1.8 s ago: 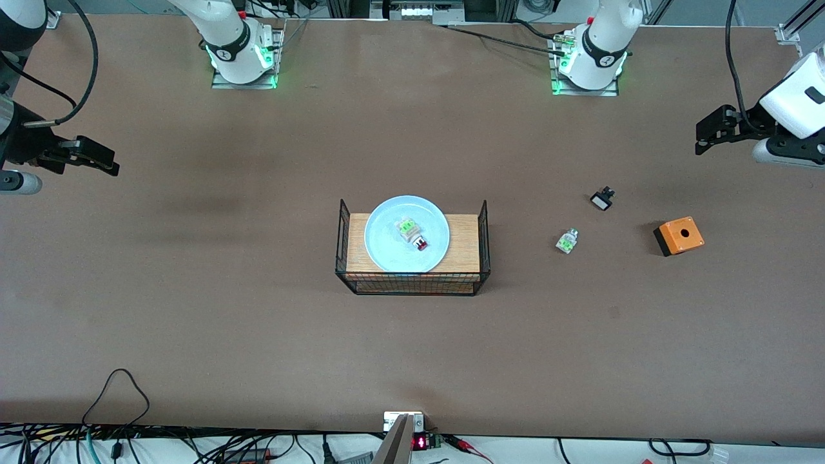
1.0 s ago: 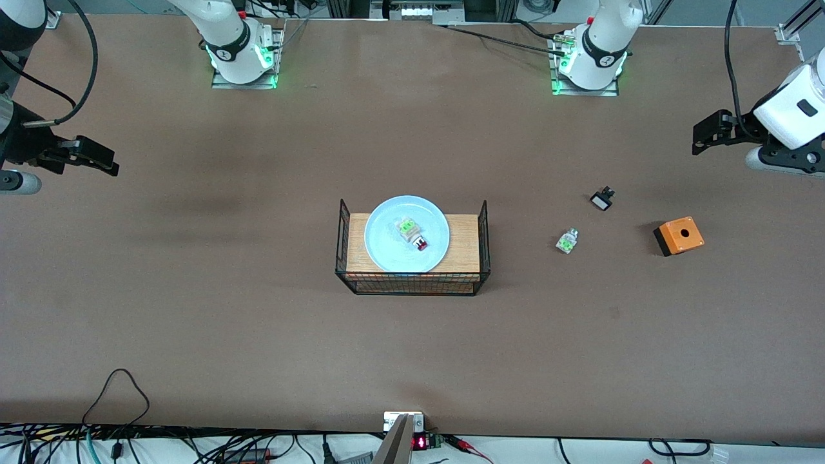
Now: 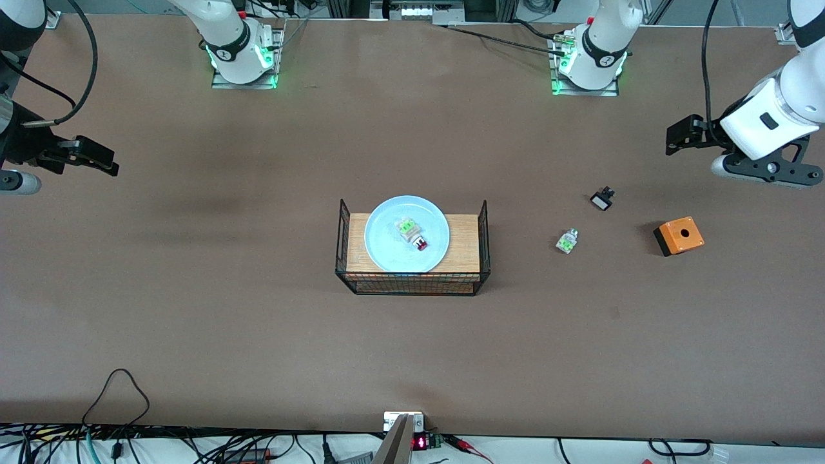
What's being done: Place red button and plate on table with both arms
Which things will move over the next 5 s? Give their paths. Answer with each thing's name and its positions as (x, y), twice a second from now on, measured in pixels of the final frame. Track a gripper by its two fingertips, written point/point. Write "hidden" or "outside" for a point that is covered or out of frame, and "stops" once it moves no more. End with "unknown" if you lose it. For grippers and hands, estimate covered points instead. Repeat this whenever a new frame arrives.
red button with green-white body: (412, 235) (412, 235) (412, 235) (412, 235) (412, 235) (412, 235) (412, 235) (412, 235) (412, 235) (436, 231) (497, 221)
robot's left gripper: (669, 151)/(720, 159) (610, 150)/(654, 151) (527, 188)/(567, 179) (468, 224)/(508, 223) (433, 234)/(470, 225) (405, 240)/(436, 221) (400, 240)/(431, 220) (391, 236)/(422, 218) (399, 235)/(414, 227) (405, 237)/(419, 229) (474, 211)/(493, 205)
robot's right gripper: (65, 169)/(114, 171) (64, 169)/(114, 171) (64, 171)/(113, 173) (64, 174)/(113, 177) (72, 178)/(120, 181) (70, 182)/(118, 185) (77, 187)/(123, 189) (78, 187)/(124, 190) (80, 185)/(126, 192) (84, 186)/(128, 193) (132, 170)/(174, 181)

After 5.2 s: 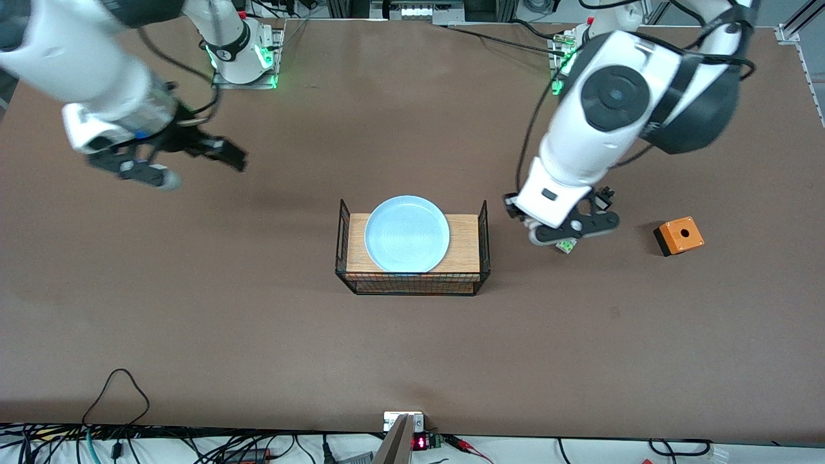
red button with green-white body: (525, 217) (583, 241) (600, 265) (596, 270) (602, 269) stops
robot's left gripper: (522, 217)/(542, 213) (586, 237)/(606, 237) (594, 263)/(611, 266) (598, 273)/(614, 276) (594, 265)/(609, 268) (598, 262)/(632, 270) (622, 249)/(663, 258) (644, 232)/(692, 242) (644, 223)/(691, 232) (660, 218)/(709, 225) (669, 214)/(719, 220)
robot's right gripper: (201, 153)/(243, 167) (315, 149)/(353, 166) (365, 177)/(391, 204) (368, 194)/(388, 224) (366, 202)/(385, 232) (369, 207)/(387, 237) (375, 213)/(387, 232) (380, 219)/(385, 229) (386, 218)/(388, 222) (387, 218)/(388, 219) (391, 211)/(392, 212)

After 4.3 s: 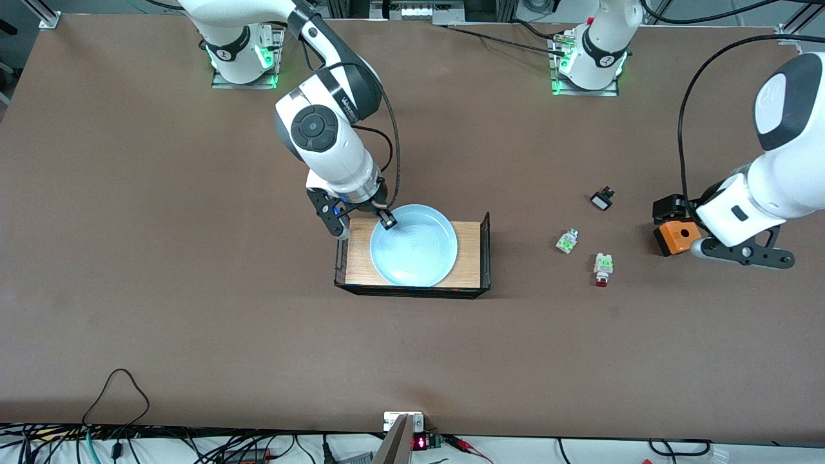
light blue plate: (414, 246) (412, 236) (410, 225) (409, 215) (346, 219) (252, 220) (220, 221) (229, 221) stops
robot's left gripper: (656, 220)/(705, 228) (662, 217)/(710, 223) (677, 214)/(727, 219) (676, 206)/(726, 210) (678, 178)/(731, 183) (666, 181)/(717, 188) (673, 175)/(722, 187) (677, 173)/(726, 188) (683, 163)/(736, 176) (679, 163)/(731, 176) (689, 163)/(744, 175)
robot's right gripper: (387, 218)/(388, 219) (388, 216)/(389, 217) (392, 198)/(393, 199) (382, 183)/(383, 184) (316, 189)/(317, 190) (187, 205)/(188, 206) (170, 220)/(172, 220) (190, 222)/(191, 222) (179, 220)/(195, 218) (164, 206)/(201, 206) (107, 190)/(152, 193)

